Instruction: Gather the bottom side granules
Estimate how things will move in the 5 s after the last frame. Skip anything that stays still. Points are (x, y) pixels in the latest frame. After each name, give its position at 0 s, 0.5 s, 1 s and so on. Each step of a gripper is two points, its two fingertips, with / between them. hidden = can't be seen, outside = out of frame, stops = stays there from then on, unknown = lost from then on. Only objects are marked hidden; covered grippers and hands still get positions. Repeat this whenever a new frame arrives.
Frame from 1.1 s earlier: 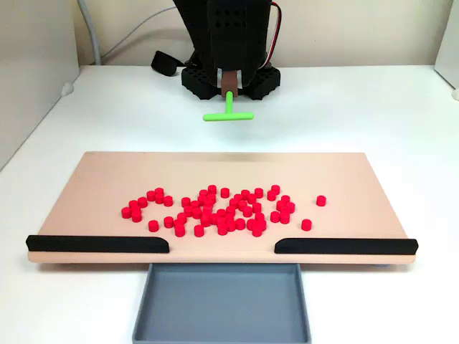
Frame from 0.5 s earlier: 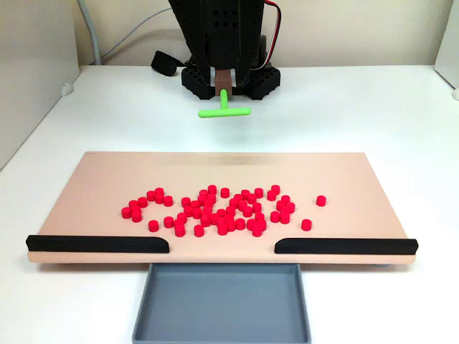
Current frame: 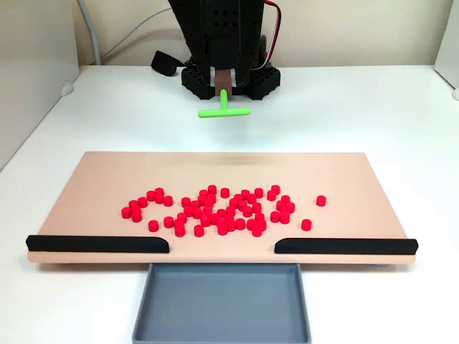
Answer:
green T-shaped pusher with brown handle: (224, 95) (220, 95) (218, 104) (219, 116) (220, 125) (218, 142) (219, 153) (220, 164) (220, 169) (219, 176) (214, 176)
red granule: (212, 190) (212, 190) (212, 190) (212, 190) (212, 190) (212, 190) (212, 190) (212, 190) (213, 194) (217, 203) (217, 206)
red granule: (224, 193) (224, 193) (224, 193) (224, 193) (224, 193) (224, 193) (224, 193) (225, 193) (225, 195) (226, 203) (226, 206)
red granule: (204, 194) (204, 194) (204, 194) (204, 194) (204, 194) (204, 194) (204, 194) (204, 194) (204, 196) (204, 203) (203, 206)
red granule: (211, 199) (211, 199) (211, 199) (211, 199) (211, 199) (211, 199) (211, 199) (211, 199) (211, 201) (209, 207) (210, 210)
red granule: (202, 200) (202, 200) (202, 200) (202, 200) (202, 200) (202, 200) (202, 200) (202, 200) (201, 201) (197, 206) (195, 209)
red granule: (208, 204) (208, 204) (208, 204) (208, 204) (208, 204) (208, 204) (208, 204) (208, 204) (208, 206) (206, 214) (204, 216)
red granule: (195, 205) (195, 205) (195, 205) (195, 205) (195, 205) (195, 205) (195, 205) (195, 205) (194, 206) (188, 209) (186, 209)
red granule: (207, 212) (207, 212) (207, 212) (207, 212) (207, 212) (207, 212) (207, 212) (207, 212) (206, 213) (204, 218) (202, 221)
black robot gripper: (212, 85)/(235, 85) (209, 85)/(232, 85) (208, 93)/(232, 94) (209, 104)/(233, 105) (210, 113)/(233, 114) (210, 128)/(232, 129) (210, 139)/(232, 139) (211, 150)/(233, 150) (211, 155)/(234, 156) (209, 161)/(233, 162) (207, 160)/(231, 161)

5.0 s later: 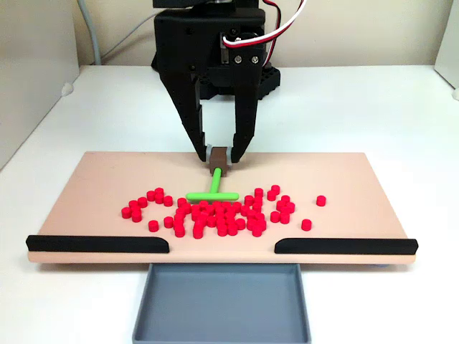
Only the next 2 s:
green T-shaped pusher with brown handle: (214, 176) (219, 129) (224, 99) stops
black robot gripper: (207, 160)/(231, 161) (210, 117)/(235, 118) (214, 90)/(239, 91) (216, 88)/(241, 89) (218, 90)/(242, 91)

